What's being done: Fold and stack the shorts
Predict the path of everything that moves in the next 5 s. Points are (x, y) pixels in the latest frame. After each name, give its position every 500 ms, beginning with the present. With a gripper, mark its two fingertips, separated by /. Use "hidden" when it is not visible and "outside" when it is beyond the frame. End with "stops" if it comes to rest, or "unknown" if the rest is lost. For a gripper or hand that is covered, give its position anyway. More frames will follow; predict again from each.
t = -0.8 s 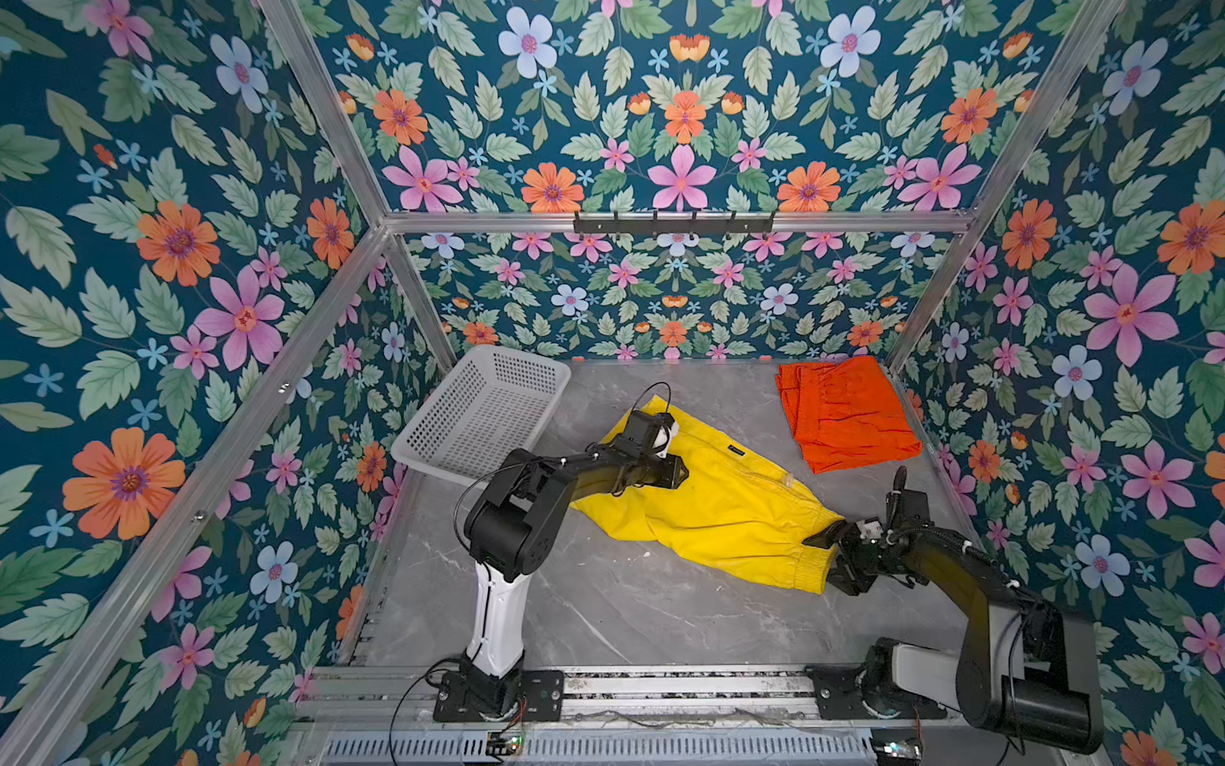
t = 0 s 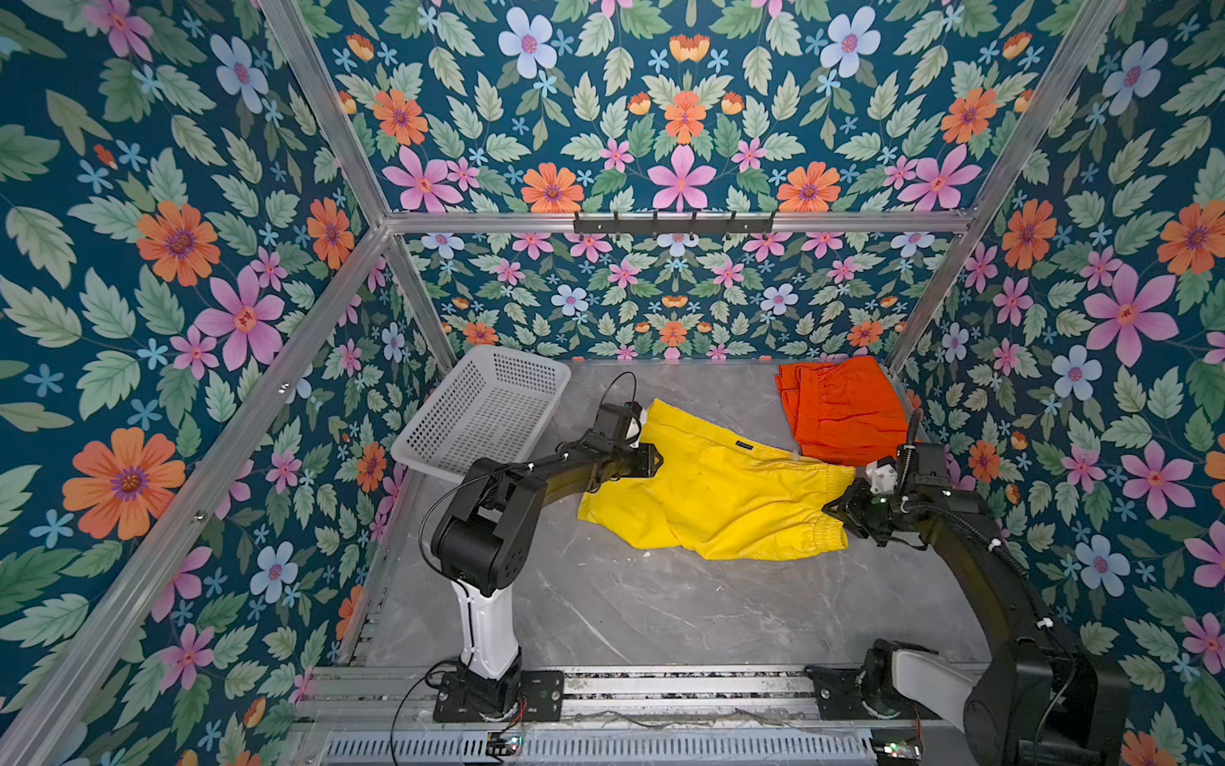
yellow shorts: (716, 490) (730, 482) (735, 473) (715, 471) (706, 475) (703, 476) (702, 474) (701, 473) (702, 471) (733, 440) (770, 404)
robot's left gripper: (648, 461)/(663, 461) (652, 483)/(667, 482) (637, 473)/(652, 470) (646, 474)/(654, 472) (638, 474)/(652, 471) (629, 453)/(645, 449) (647, 476)/(661, 472) (634, 475)/(658, 466) (644, 477)/(664, 469) (670, 463)/(673, 461) (715, 412)/(719, 410)
robot's right gripper: (823, 509)/(827, 513) (839, 464)/(845, 467) (817, 432)/(824, 433) (744, 422)/(750, 421) (676, 446)/(698, 444) (722, 434)/(748, 440) (750, 451)/(774, 462) (738, 454)/(758, 465) (735, 463)/(742, 467) (754, 430)/(755, 431) (797, 377)/(798, 377)

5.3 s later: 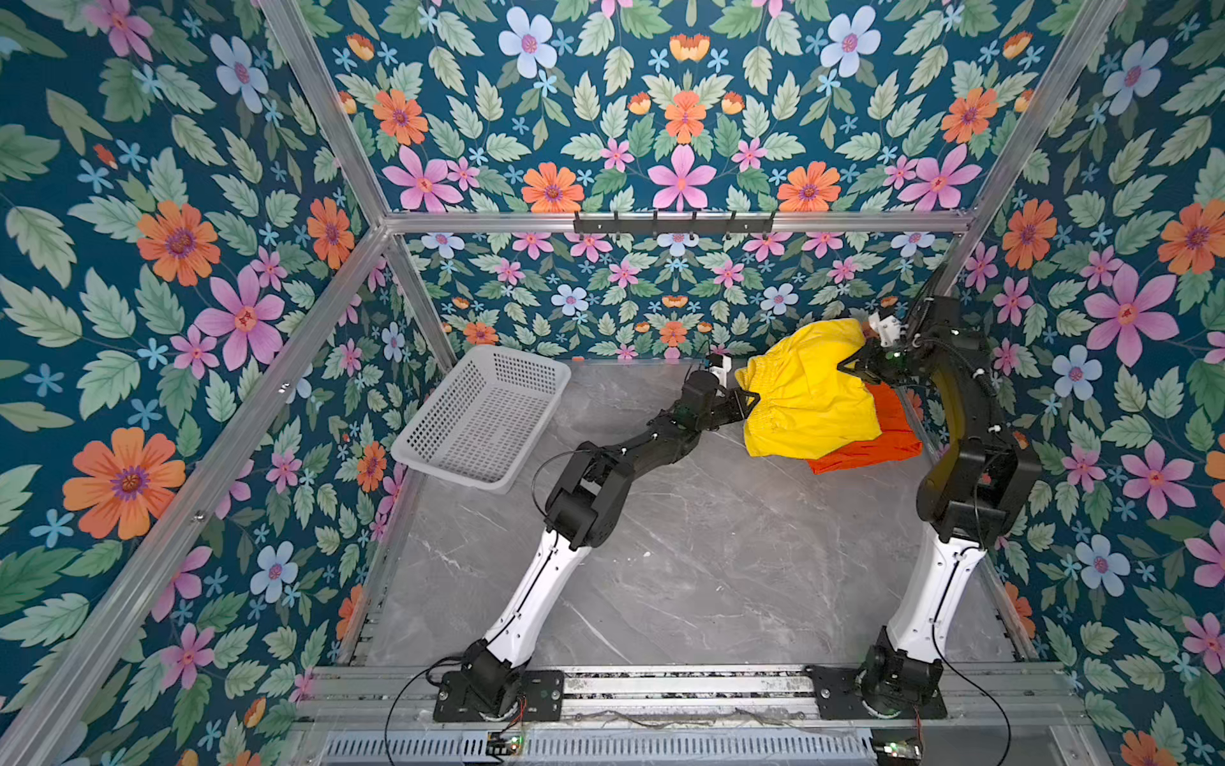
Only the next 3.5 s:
yellow shorts: (806, 393) (848, 393) stops
robot's left gripper: (754, 396)/(757, 395) (774, 394)/(788, 390) (750, 403)/(767, 400) (674, 381)/(704, 379) (560, 453)/(605, 454) (484, 495)/(534, 486) (465, 470)/(513, 458) (469, 471)/(517, 459)
robot's right gripper: (842, 366)/(842, 366) (884, 368)/(885, 368) (887, 370)/(894, 376) (890, 348)/(930, 365) (827, 403)/(869, 410) (820, 472)/(863, 478) (809, 478)/(850, 480) (810, 472)/(852, 474)

